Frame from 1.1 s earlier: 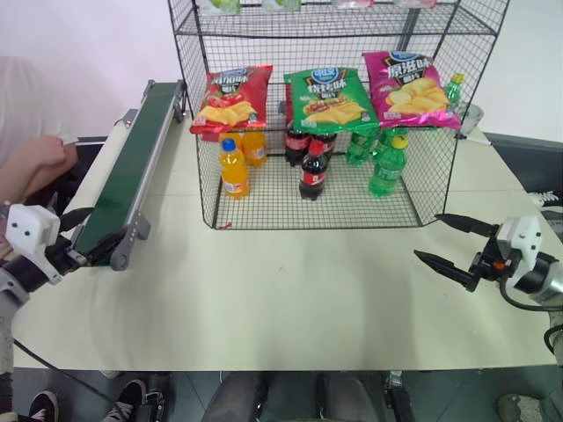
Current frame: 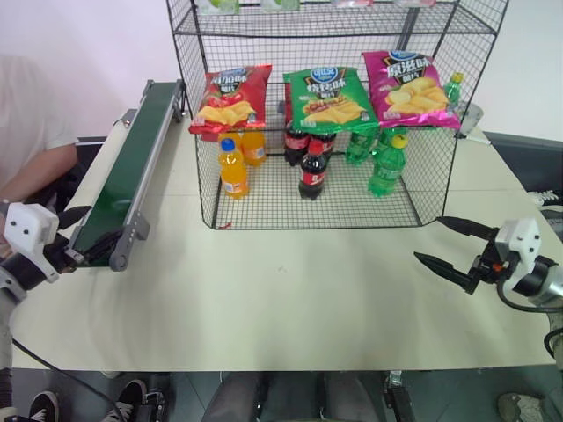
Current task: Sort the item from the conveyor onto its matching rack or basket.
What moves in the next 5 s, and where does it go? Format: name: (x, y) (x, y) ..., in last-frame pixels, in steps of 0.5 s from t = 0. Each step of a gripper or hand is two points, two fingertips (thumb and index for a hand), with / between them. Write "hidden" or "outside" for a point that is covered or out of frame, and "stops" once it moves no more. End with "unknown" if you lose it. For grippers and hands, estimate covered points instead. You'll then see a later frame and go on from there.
red chip bag: (232, 99) (232, 99) (164, 63) (97, 55) (148, 98) (142, 113) (134, 135) (124, 161) (108, 193) (95, 228) (90, 244)
left gripper: (91, 207)/(124, 229) (91, 206)/(124, 229) (92, 207)/(125, 230) (92, 210)/(125, 233) (89, 211)/(122, 234) (80, 217)/(114, 245) (64, 249)/(98, 275) (25, 282)/(64, 289) (55, 256)/(81, 280) (61, 247)/(88, 270) (70, 245)/(79, 263)
right gripper: (435, 218)/(413, 252) (434, 217)/(412, 251) (432, 215)/(410, 250) (431, 214)/(409, 249) (421, 213)/(401, 250) (377, 217)/(365, 259) (342, 223)/(337, 269) (340, 219)/(334, 264) stops
human hand: outside (195, 95)/(216, 137) (135, 72)/(141, 93) (68, 59)/(78, 78) (133, 95)/(145, 106) (53, 116)/(59, 127) (49, 133)/(56, 145) (56, 135)/(62, 147) stops

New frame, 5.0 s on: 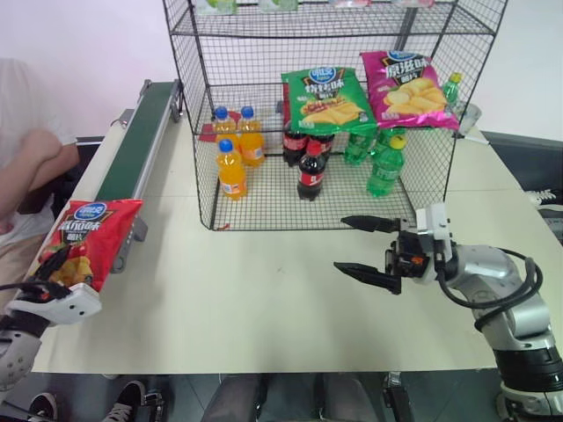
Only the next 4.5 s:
red chip bag: (90, 244) (88, 244) (149, 210) (212, 154) (224, 112) (225, 102) (225, 93) (226, 93) (230, 96) (230, 97)
left gripper: (70, 245)/(79, 263) (77, 253)/(78, 260) (136, 212)/(136, 220) (196, 155)/(196, 162) (210, 114)/(211, 122) (214, 103)/(216, 110) (217, 91)/(220, 98) (219, 87)/(228, 101) (222, 86)/(238, 108) (227, 94)/(243, 124)
right gripper: (340, 220)/(333, 263) (340, 221)/(333, 264) (367, 215)/(356, 254) (394, 207)/(378, 243) (390, 203)/(373, 239) (386, 201)/(369, 237) (381, 199)/(364, 236) (385, 189)/(366, 225) (391, 178)/(369, 214) (396, 171)/(371, 206)

